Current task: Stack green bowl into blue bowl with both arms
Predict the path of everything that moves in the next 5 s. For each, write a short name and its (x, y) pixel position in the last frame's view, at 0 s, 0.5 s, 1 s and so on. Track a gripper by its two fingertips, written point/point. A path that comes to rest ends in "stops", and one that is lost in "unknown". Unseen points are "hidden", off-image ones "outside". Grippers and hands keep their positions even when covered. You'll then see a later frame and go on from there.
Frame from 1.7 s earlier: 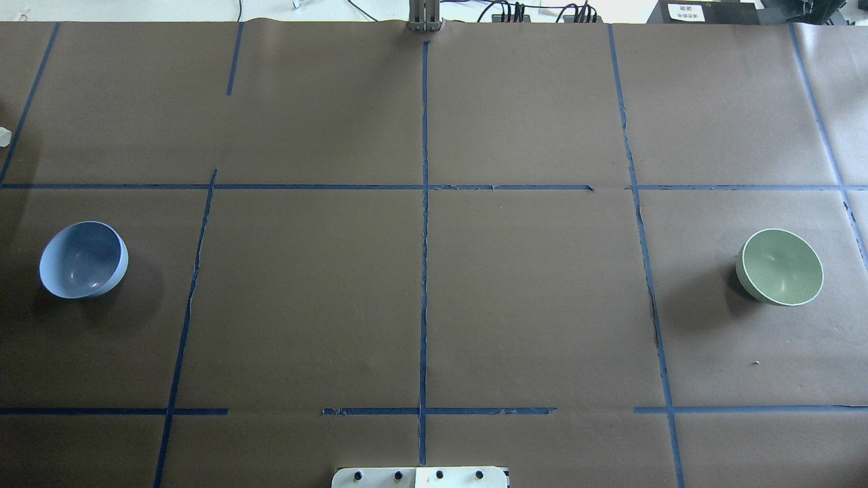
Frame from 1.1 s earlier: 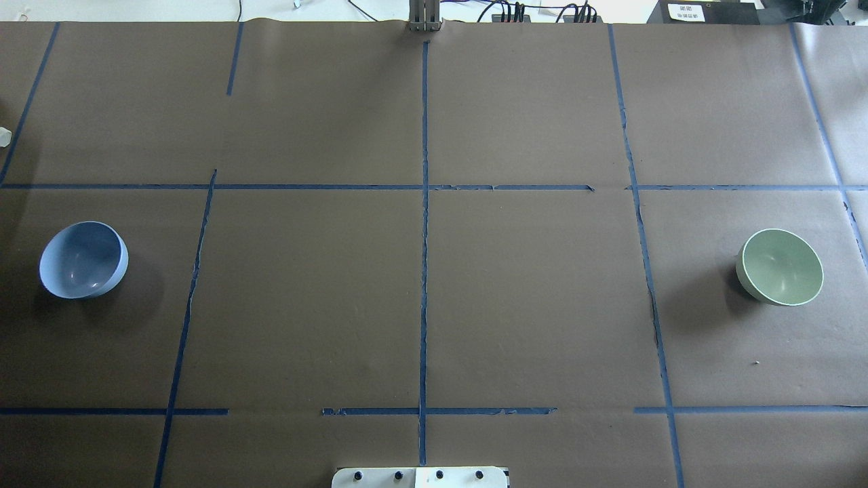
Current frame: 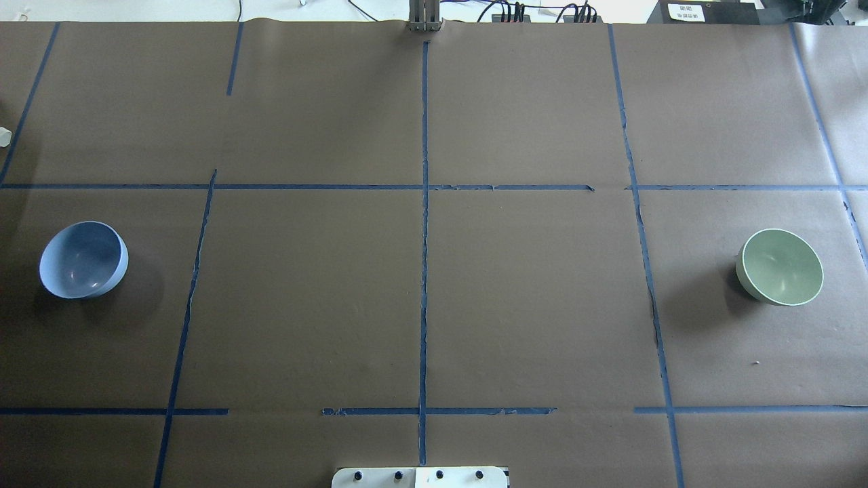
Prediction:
blue bowl: (84, 260) (84, 260) (84, 260) (84, 260) (84, 260) (84, 260) (130, 230) (226, 228) (340, 240) (415, 252) (422, 262)
robot's left gripper: outside outside outside outside/(19, 250) (4, 247)/(50, 248) (33, 261)/(63, 263) (88, 237)/(90, 237) (243, 230)/(246, 230) (355, 253)/(357, 252) (376, 260)/(379, 260) (379, 266)/(383, 266)

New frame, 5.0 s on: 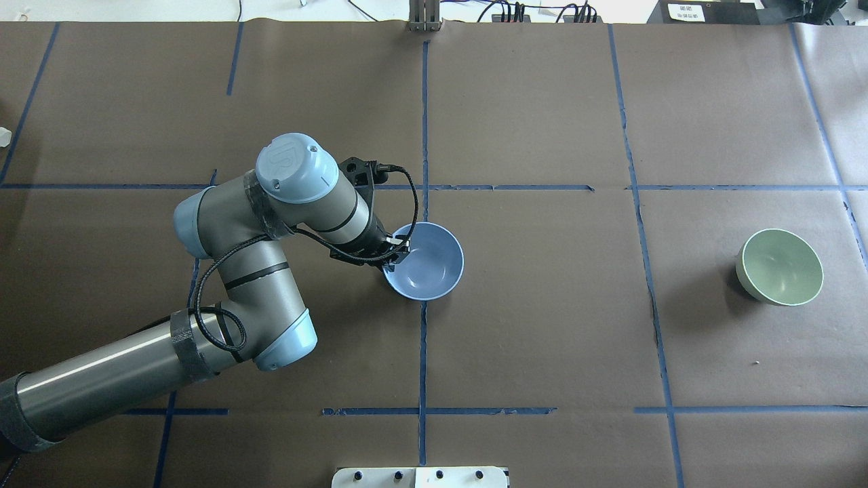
green bowl: (780, 267) (780, 267) (780, 267) (780, 267) (780, 267) (695, 243) (611, 220) (518, 204) (411, 232) (410, 242) (413, 247)
robot's left gripper: (379, 266)/(383, 266) (370, 262)/(398, 260) (308, 223)/(358, 215) (198, 211)/(247, 204) (160, 217)/(209, 212) stops
robot's right gripper: outside outside outside (819, 244)/(864, 250) (776, 260)/(811, 266) (771, 260)/(774, 261) (635, 227)/(637, 228) (477, 218)/(480, 219) (441, 254)/(444, 255) stops

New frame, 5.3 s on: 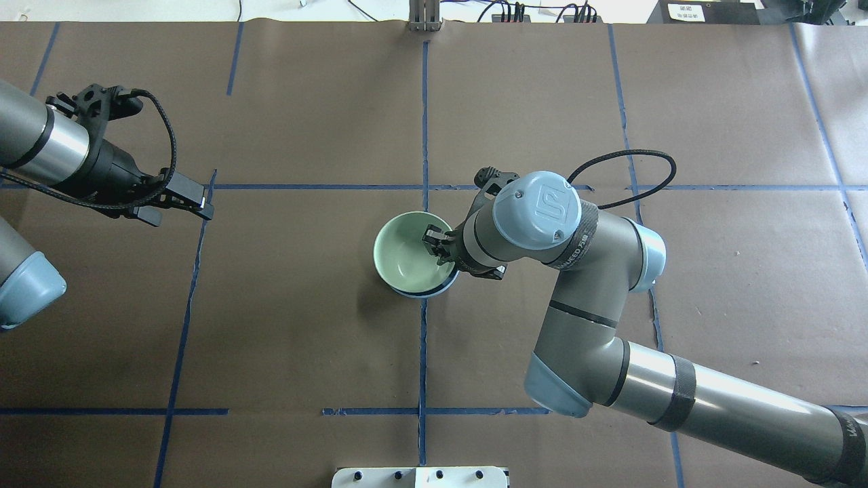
robot's left gripper: (155, 220)/(204, 214) (155, 219)/(204, 213) (115, 219)/(165, 215) outside/(26, 224) outside outside outside outside outside outside outside
robot's right gripper: (442, 259)/(451, 264) (439, 241)/(485, 265) (552, 236)/(601, 257) (721, 232)/(774, 236) (866, 232)/outside outside outside stops

